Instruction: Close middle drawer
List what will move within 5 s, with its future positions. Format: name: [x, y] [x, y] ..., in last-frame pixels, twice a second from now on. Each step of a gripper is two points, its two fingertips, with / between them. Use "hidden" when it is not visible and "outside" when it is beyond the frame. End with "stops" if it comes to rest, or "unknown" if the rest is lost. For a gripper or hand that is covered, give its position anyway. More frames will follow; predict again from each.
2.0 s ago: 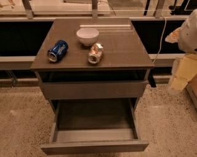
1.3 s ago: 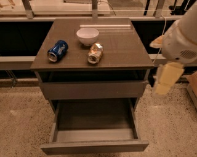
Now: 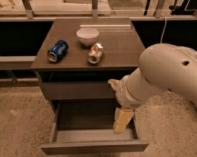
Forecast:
robot gripper: [108, 81]/[116, 132] [102, 97]/[110, 142] [99, 105]/[107, 148] [97, 110]/[105, 152] [96, 114]/[102, 156] [98, 115]/[103, 155] [99, 117]/[102, 155] [98, 119]/[101, 154] [98, 121]/[101, 152] [96, 122]/[99, 149] [95, 122]/[98, 145]

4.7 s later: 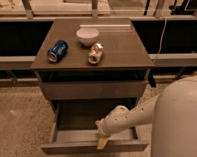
grey middle drawer: [95, 122] [95, 118] [95, 114] [94, 111] [94, 108] [94, 106] stops
robot gripper: [96, 122]/[99, 149] [95, 122]/[97, 144] [94, 122]/[95, 139] [94, 118]/[95, 135] [94, 114]/[94, 131] [94, 110]/[94, 128] [96, 107]/[95, 125] [96, 110]/[95, 126] [94, 129]/[94, 132] [92, 137]/[92, 139] [89, 140]/[90, 142]

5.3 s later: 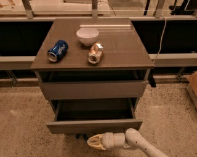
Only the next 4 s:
grey middle drawer: [94, 106] [94, 106] [94, 106] [94, 103] [94, 100] [94, 96] [94, 93] stops
robot gripper: [87, 141]/[87, 143] [86, 137]/[86, 138] [85, 133]/[85, 134] [86, 128]/[86, 130] [87, 124]/[87, 125] [88, 119]/[88, 121] [90, 115]/[90, 116] [89, 116]/[90, 117] [89, 119]/[90, 120]

